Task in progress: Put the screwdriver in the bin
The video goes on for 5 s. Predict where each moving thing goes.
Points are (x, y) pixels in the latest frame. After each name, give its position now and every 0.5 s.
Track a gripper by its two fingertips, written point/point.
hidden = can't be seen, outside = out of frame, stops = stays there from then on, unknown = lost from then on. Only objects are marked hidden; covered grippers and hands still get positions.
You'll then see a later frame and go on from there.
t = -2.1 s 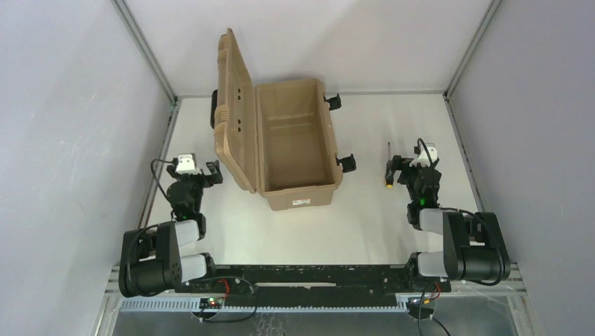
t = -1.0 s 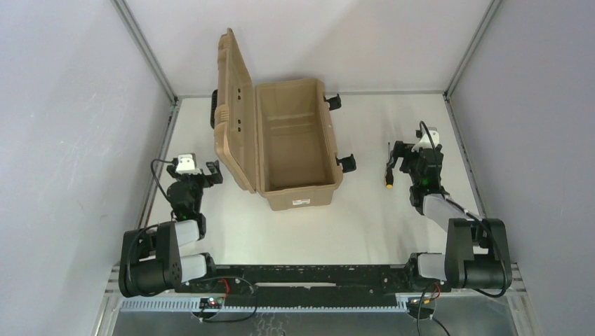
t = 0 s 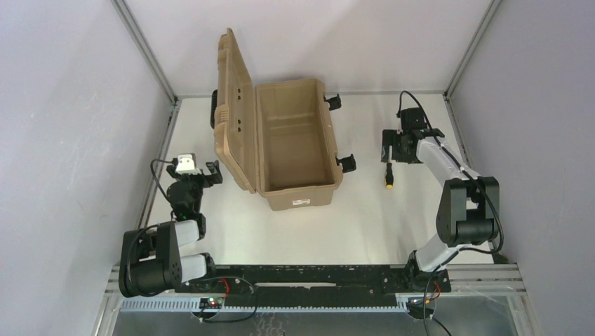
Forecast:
black and yellow screwdriver: (389, 166) (389, 166) (389, 166) (389, 166) (390, 166) (391, 164) (394, 154) (395, 130) (390, 99) (364, 76) (335, 84)
right gripper: (384, 162)/(399, 162) (383, 170)/(399, 171) (384, 174)/(396, 175) (385, 176)/(394, 177) (386, 176)/(393, 177) (387, 175)/(394, 176) (390, 166)/(397, 167) (391, 143)/(399, 144) (387, 115)/(395, 116) (362, 96)/(371, 96) (334, 105)/(342, 105)

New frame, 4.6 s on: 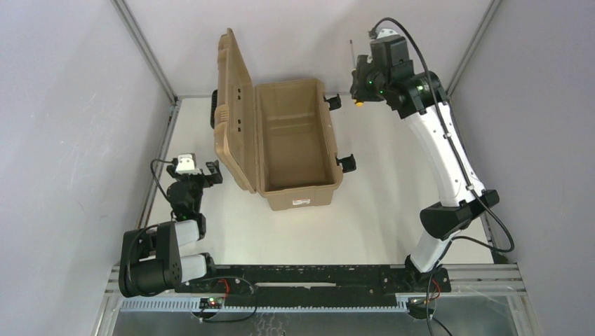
black and yellow screwdriver: (355, 75) (328, 87) (311, 100) (304, 114) (300, 124) (298, 138) (299, 147) (301, 153) (305, 155) stops
right gripper: (353, 97)/(362, 97) (326, 108)/(335, 108) (309, 120)/(318, 120) (301, 132)/(310, 132) (296, 141)/(305, 140) (295, 152)/(305, 151) (296, 160)/(305, 159) (293, 162)/(307, 160) (287, 152)/(305, 151) (288, 133)/(306, 132) (321, 118)/(339, 118)

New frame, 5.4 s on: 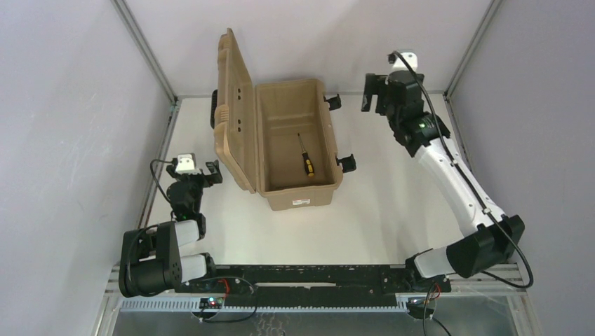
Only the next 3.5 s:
right gripper: (364, 110)/(381, 113) (390, 131)/(406, 135) (385, 171)/(399, 175) (384, 183)/(398, 187) stops

